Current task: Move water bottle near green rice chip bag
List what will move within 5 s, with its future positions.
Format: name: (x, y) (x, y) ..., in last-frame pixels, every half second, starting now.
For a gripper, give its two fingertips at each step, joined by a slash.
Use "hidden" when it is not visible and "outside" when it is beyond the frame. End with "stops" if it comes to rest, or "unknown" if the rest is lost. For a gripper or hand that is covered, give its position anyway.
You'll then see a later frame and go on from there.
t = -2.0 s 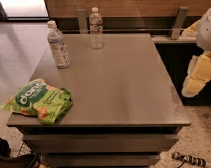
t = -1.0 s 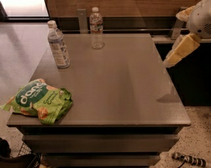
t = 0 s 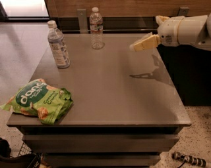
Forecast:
robot gripper with yellow fingers: (132, 48)/(157, 18) (126, 46)/(153, 19) (121, 45)/(146, 20) (115, 43)/(138, 20) (106, 40)/(126, 20) (100, 33)/(119, 14) (93, 28)/(114, 10) (87, 29)/(107, 13) (81, 31)/(98, 18) (83, 28)/(91, 20) (84, 27)/(87, 22)

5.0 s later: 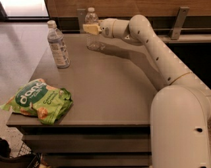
clear water bottle with red-striped label: (92, 30) (91, 30) (95, 22) (100, 21) (102, 25) (96, 47) (94, 67) (95, 80) (95, 84) (93, 82) (93, 81)
robot gripper with yellow fingers: (84, 27)/(87, 22) (83, 27)/(86, 22) (86, 21)/(90, 15) (89, 19)/(93, 12) (90, 25)/(94, 16) (83, 47)/(88, 37) (80, 69)/(85, 56) (81, 81)/(86, 68) (81, 85)/(86, 72) (80, 83)/(86, 70) (80, 82)/(85, 70)

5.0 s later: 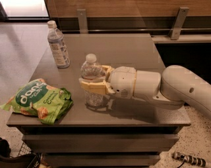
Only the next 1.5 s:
robot gripper with yellow fingers: (80, 82)/(85, 70) (80, 80)/(85, 68) (79, 80)/(84, 68) (75, 92)/(89, 62)

